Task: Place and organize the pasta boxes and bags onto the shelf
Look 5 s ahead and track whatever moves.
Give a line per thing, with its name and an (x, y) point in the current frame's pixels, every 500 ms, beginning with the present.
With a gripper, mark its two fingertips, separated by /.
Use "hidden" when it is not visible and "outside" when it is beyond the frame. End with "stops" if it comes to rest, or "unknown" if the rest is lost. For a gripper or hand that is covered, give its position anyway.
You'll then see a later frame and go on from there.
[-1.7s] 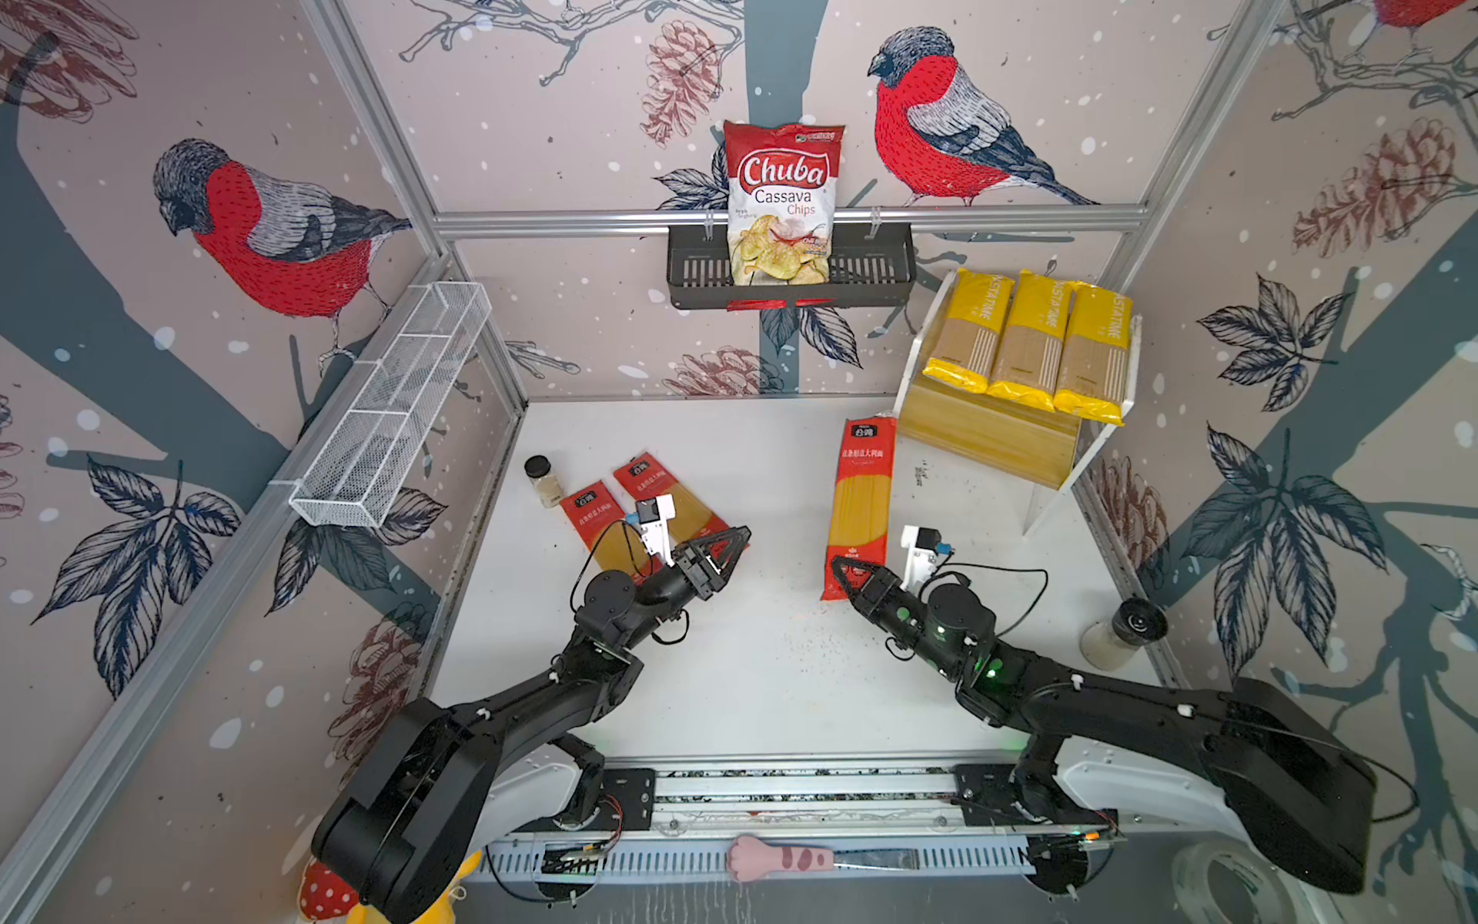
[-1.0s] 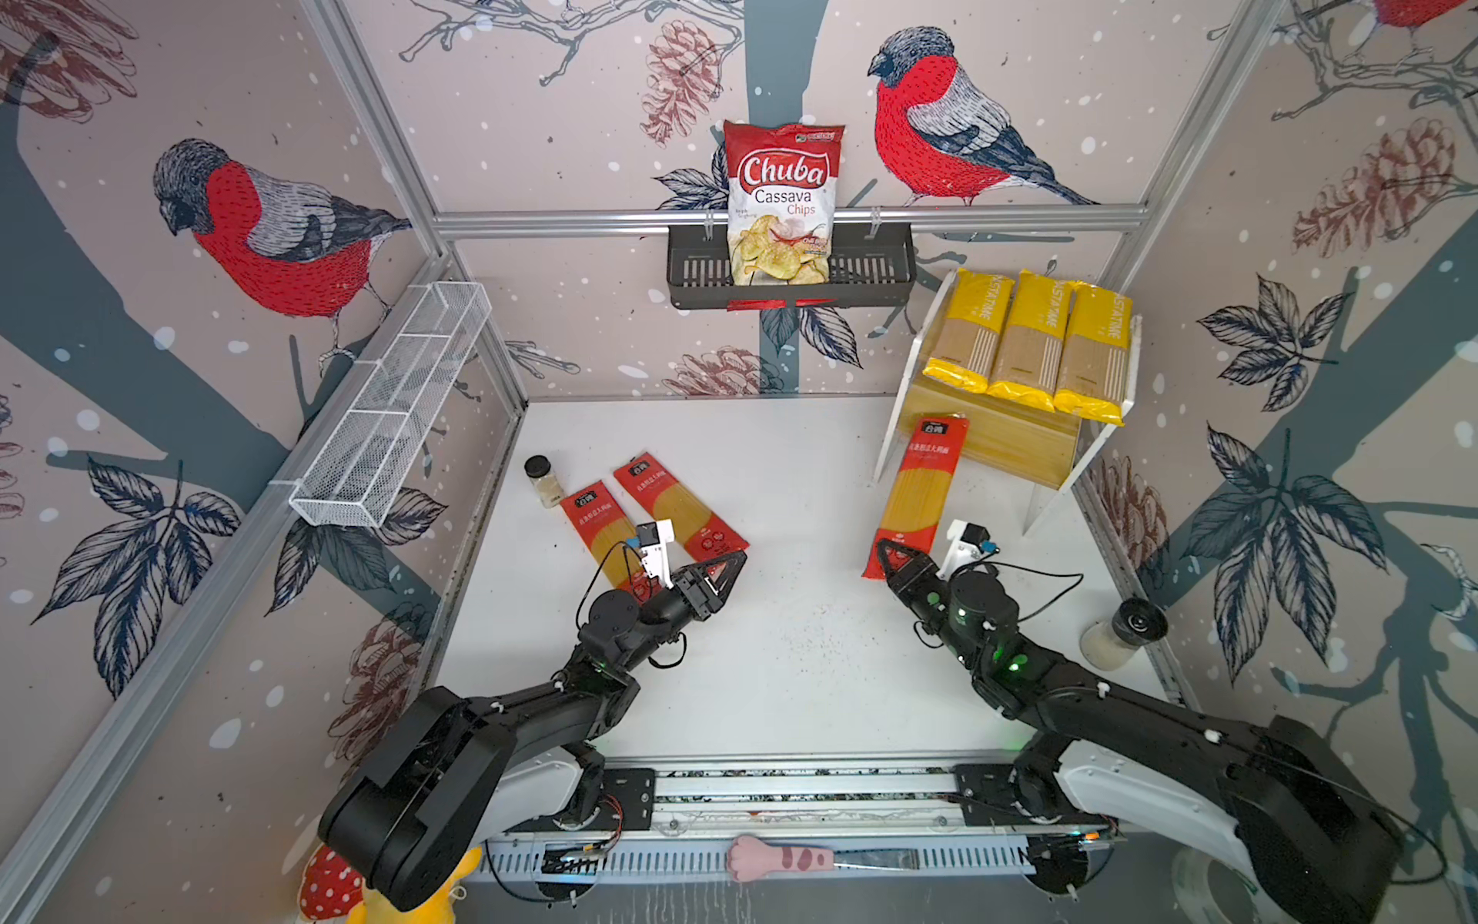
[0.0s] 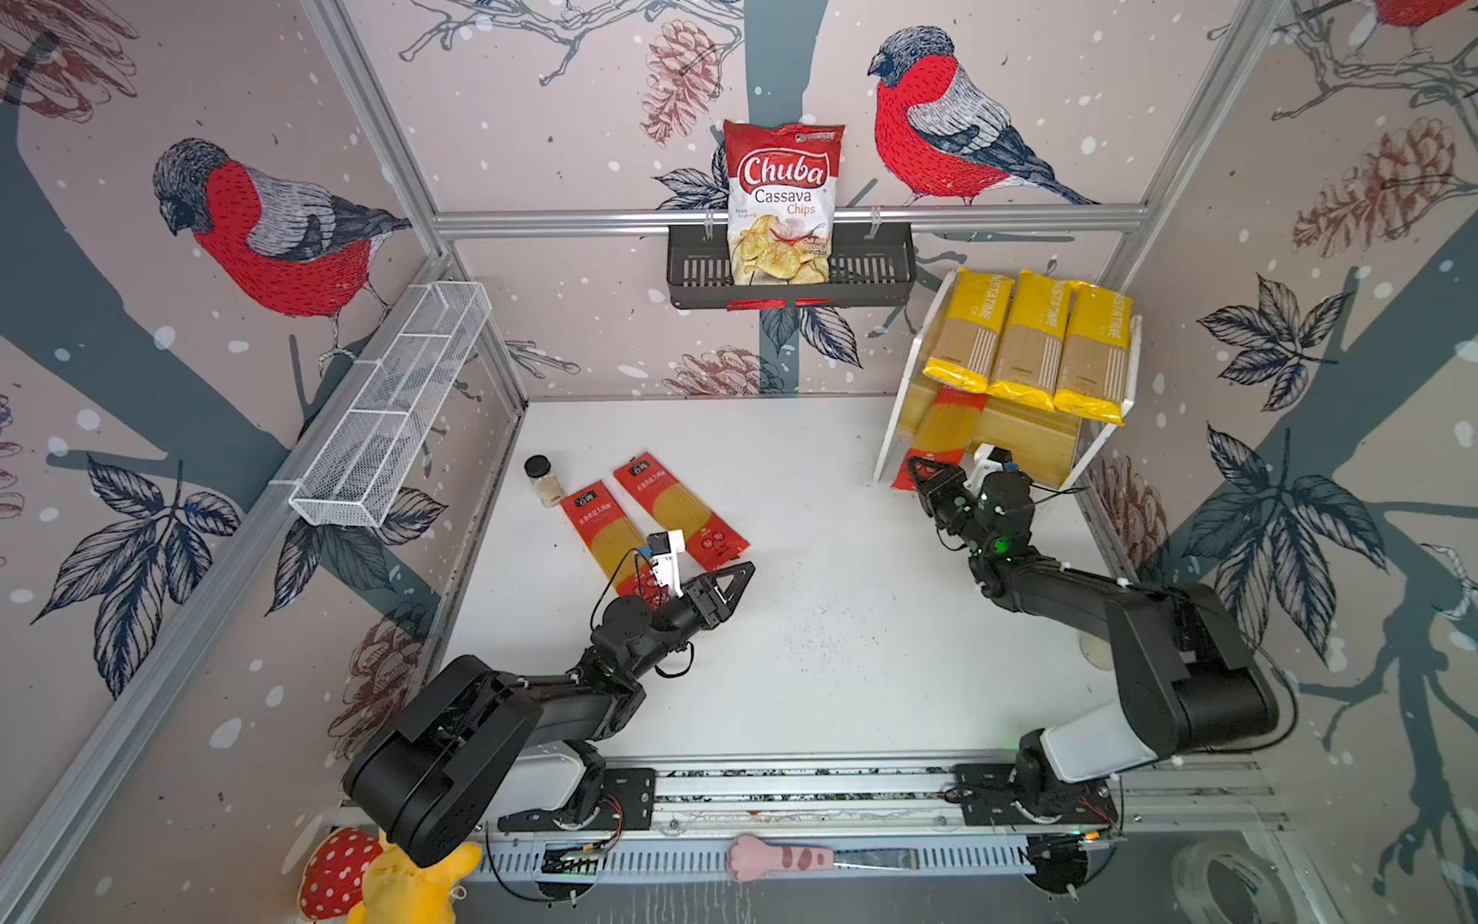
robot's left gripper: (742, 571)/(753, 567) (746, 573)/(756, 568) (750, 572)/(759, 568) (755, 567)/(764, 564) (761, 566)/(771, 563) (762, 569)/(772, 566) (762, 573)/(773, 570) (762, 573)/(772, 570) (745, 548)/(762, 549) (687, 568)/(715, 563) (681, 589)/(707, 580)
robot's right gripper: (911, 459)/(913, 467) (912, 457)/(915, 476) (924, 473)/(926, 485) (934, 463)/(936, 467) (923, 453)/(924, 456) (921, 451)/(924, 460) (922, 463)/(925, 471) (924, 459)/(926, 467) (913, 478)/(920, 494) (817, 542)/(831, 554) (741, 569)/(756, 582)

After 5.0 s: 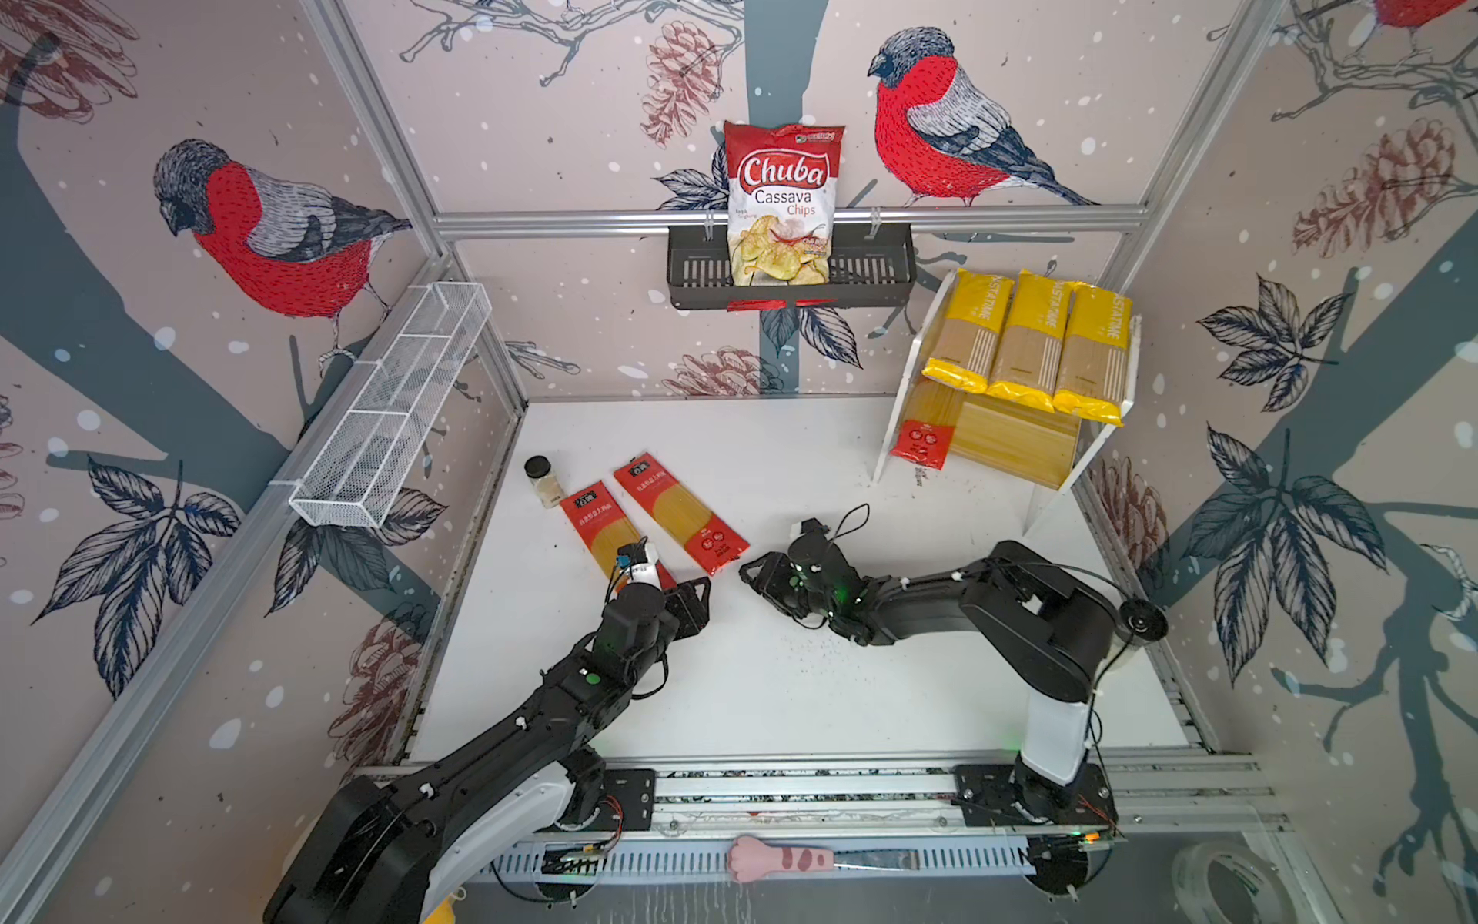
red spaghetti bag: (679, 511) (679, 511) (679, 511) (701, 524) (730, 549) (721, 574) (723, 575) (721, 576) (718, 577) (731, 563) (743, 549)
robot's right gripper: (741, 569)/(756, 582) (725, 552)/(738, 567) (728, 545)/(732, 551) (747, 550)/(747, 551) (788, 590)/(788, 590) (743, 620)/(757, 618) (754, 568)/(770, 569) (735, 566)/(750, 568) (724, 572)/(731, 573) (735, 571)/(737, 571) (748, 553)/(749, 553)

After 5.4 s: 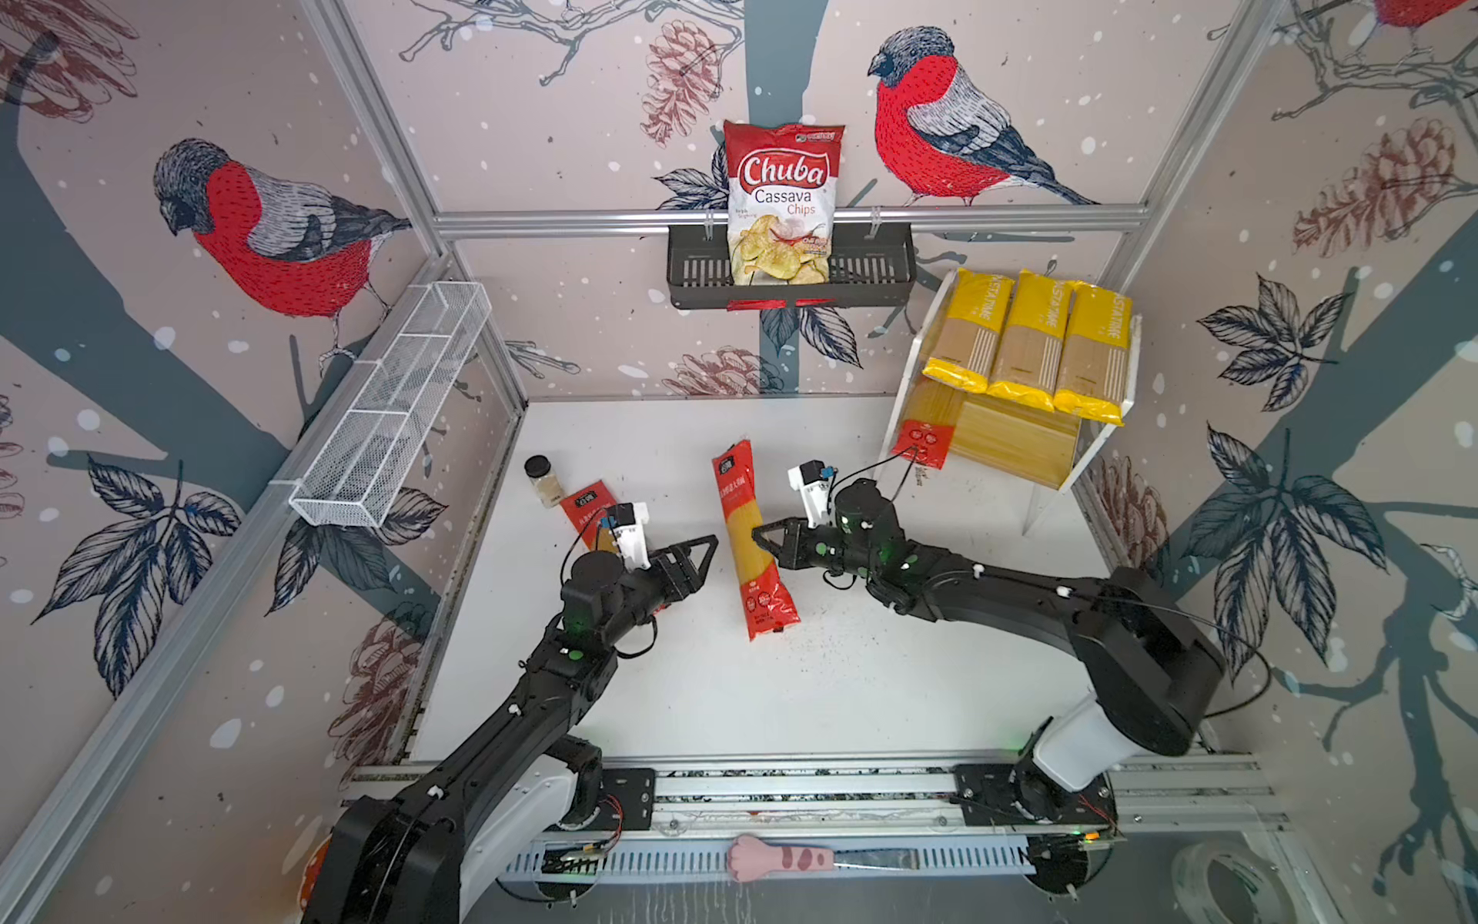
robot's left gripper: (690, 546)/(715, 540) (713, 520)/(728, 524) (722, 513)/(728, 520) (723, 511)/(726, 516) (724, 510)/(732, 519) (722, 507)/(729, 517) (722, 505)/(726, 509) (726, 508)/(729, 511) stops
robot's right gripper: (752, 533)/(754, 533) (746, 525)/(747, 525) (745, 544)/(745, 543) (747, 542)/(747, 541) (740, 546)/(741, 546) (749, 548)/(749, 548) (750, 547)/(750, 546) (742, 550)/(746, 543) (735, 559)/(748, 548) (735, 574)/(745, 560) (735, 575)/(739, 569)

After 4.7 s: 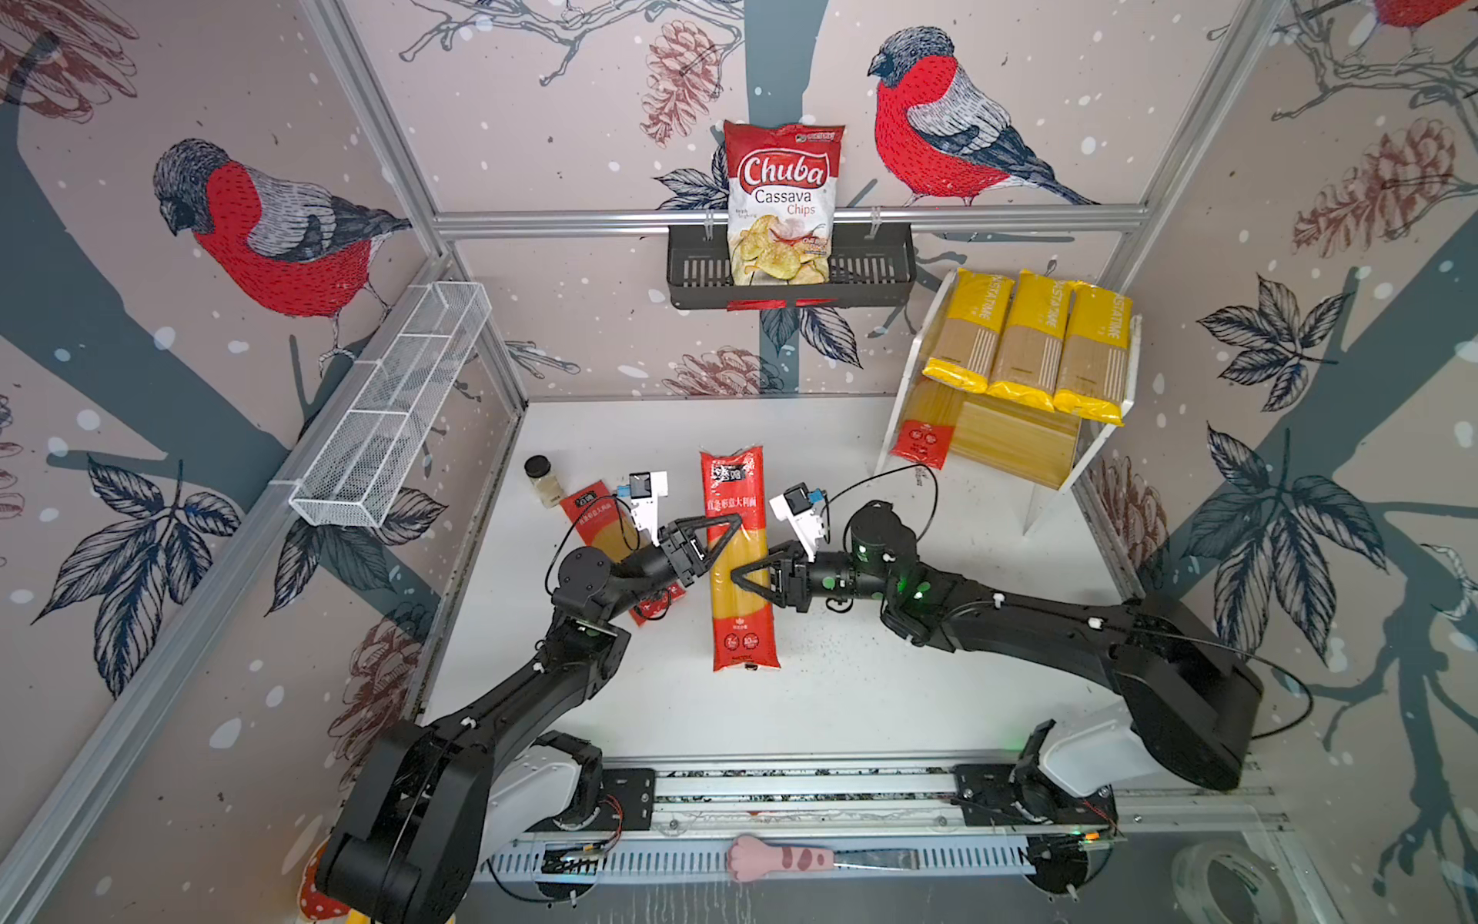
red spaghetti bag: (739, 559) (741, 557) (740, 556) (743, 543) (754, 530) (779, 533) (822, 527) (879, 512) (931, 485) (975, 452) (979, 429)
robot's left gripper: (737, 516)/(740, 518) (733, 509)/(739, 516) (746, 514)/(749, 520) (749, 502)/(752, 504) (751, 489)/(753, 488) (778, 493)/(782, 490) (791, 499)/(800, 494) (787, 509)/(795, 504) (776, 519)/(787, 517) (757, 537)/(775, 536) (752, 545)/(770, 544)
robot's right gripper: (732, 576)/(738, 567) (736, 576)/(739, 570) (734, 579)/(736, 572) (747, 593)/(752, 581) (766, 585)/(768, 583) (778, 587)/(780, 587) (817, 567)/(819, 569) (868, 548)/(871, 551) (914, 515)/(918, 520) (959, 469)/(962, 475) (963, 447)/(967, 454)

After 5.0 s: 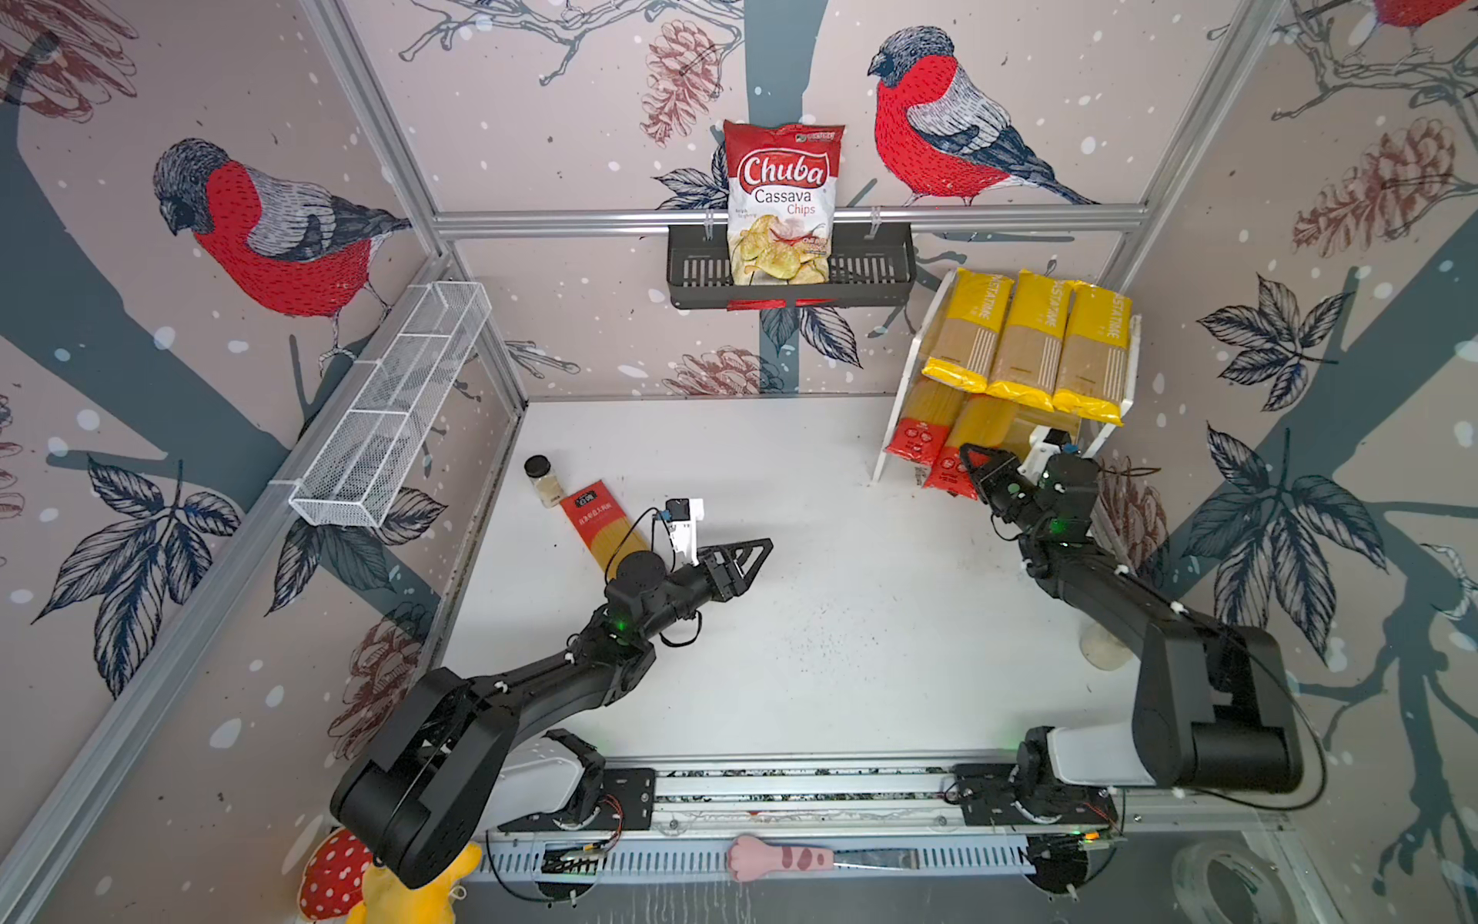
robot's left gripper: (752, 545)/(770, 544) (752, 548)/(771, 546) (752, 549)/(771, 547) (753, 550)/(771, 548) (753, 551)/(772, 548) (753, 549)/(772, 547) (753, 547)/(772, 545) (751, 547)/(770, 546) (703, 538)/(729, 533) (623, 579)/(657, 560) (595, 611)/(627, 584)
robot's right gripper: (964, 447)/(967, 453) (970, 446)/(977, 463) (974, 470)/(982, 492) (970, 477)/(973, 485) (977, 466)/(979, 469) (973, 464)/(977, 472) (968, 479)/(971, 486) (972, 473)/(974, 478) (937, 499)/(947, 514) (795, 566)/(813, 572) (685, 577)/(706, 578)

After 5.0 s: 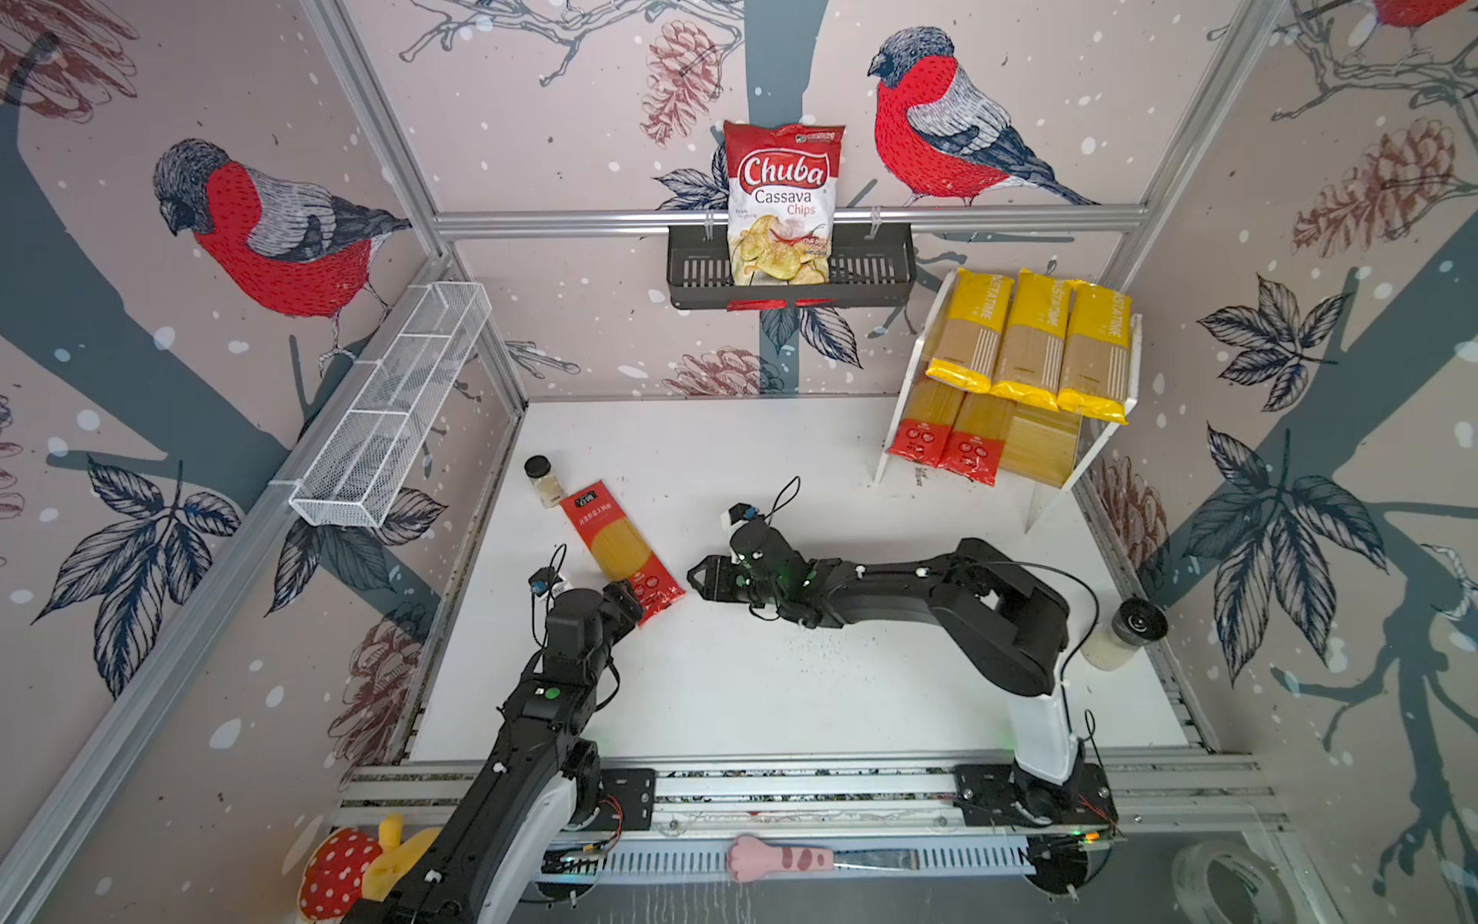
red spaghetti bag: (619, 547) (621, 548) (630, 552) (697, 574) (708, 597) (711, 598) (711, 598) (711, 598) (732, 589) (746, 553) (746, 534)
robot's left gripper: (595, 609)/(626, 583) (601, 611)/(630, 585) (599, 597)/(627, 571) (612, 592)/(641, 568) (639, 590)/(666, 569) (664, 600)/(691, 584) (675, 605)/(694, 593) (687, 600)/(697, 593) (677, 569)/(694, 560) (683, 548)/(703, 538) (718, 517)/(729, 521)
robot's right gripper: (688, 575)/(709, 576) (665, 592)/(678, 593) (684, 588)/(684, 588) (766, 609)/(767, 610) (747, 638)/(759, 637) (734, 586)/(752, 589) (714, 582)/(730, 585) (717, 587)/(722, 588) (729, 577)/(731, 577) (747, 545)/(748, 545) (755, 533)/(755, 532)

